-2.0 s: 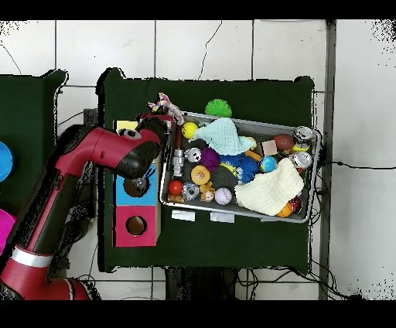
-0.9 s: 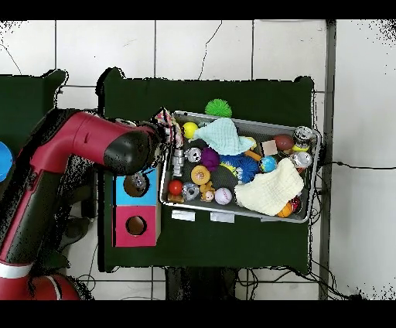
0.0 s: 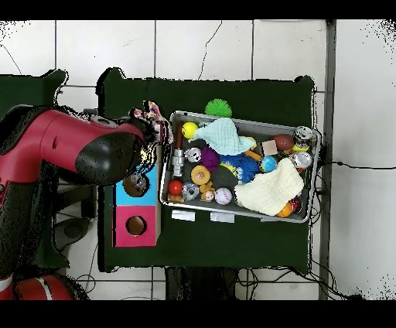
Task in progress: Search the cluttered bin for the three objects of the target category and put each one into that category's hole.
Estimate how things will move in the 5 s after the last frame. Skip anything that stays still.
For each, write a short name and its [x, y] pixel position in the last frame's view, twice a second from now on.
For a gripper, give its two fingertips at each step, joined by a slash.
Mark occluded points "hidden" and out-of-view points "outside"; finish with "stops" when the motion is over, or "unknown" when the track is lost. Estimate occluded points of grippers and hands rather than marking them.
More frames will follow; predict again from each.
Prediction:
multicolored patterned cloth: [155, 121] [153, 137] [148, 143] [146, 145] [145, 144] [144, 143] [144, 143] [143, 142] [140, 140] [142, 144] [141, 144]
gripper: [153, 119]/[153, 119] [152, 136]/[152, 136] [148, 143]/[148, 143] [145, 144]/[145, 144] [143, 143]/[143, 143] [146, 141]/[146, 141] [147, 141]/[147, 141] [137, 138]/[137, 138] [133, 138]/[133, 138] [140, 144]/[140, 144] [142, 147]/[142, 147]

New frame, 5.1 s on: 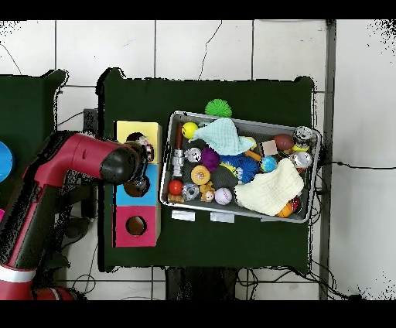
gripper: [142, 147]/[142, 147] [139, 144]/[139, 144] [142, 144]/[142, 144] [146, 142]/[146, 142] [144, 142]/[144, 142] [143, 141]/[143, 141] [144, 136]/[144, 136] [137, 133]/[148, 132] [136, 132]/[149, 131] [140, 132]/[142, 132] [140, 133]/[140, 133]

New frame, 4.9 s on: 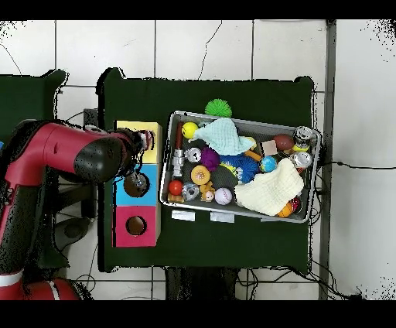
gripper: [140, 133]/[140, 133] [138, 139]/[138, 139] [141, 143]/[141, 143] [143, 138]/[143, 138] [144, 139]/[144, 139] [143, 140]/[143, 140] [144, 132]/[144, 132] [145, 126]/[145, 126] [143, 121]/[143, 121] [150, 117]/[150, 117] [166, 118]/[166, 118]

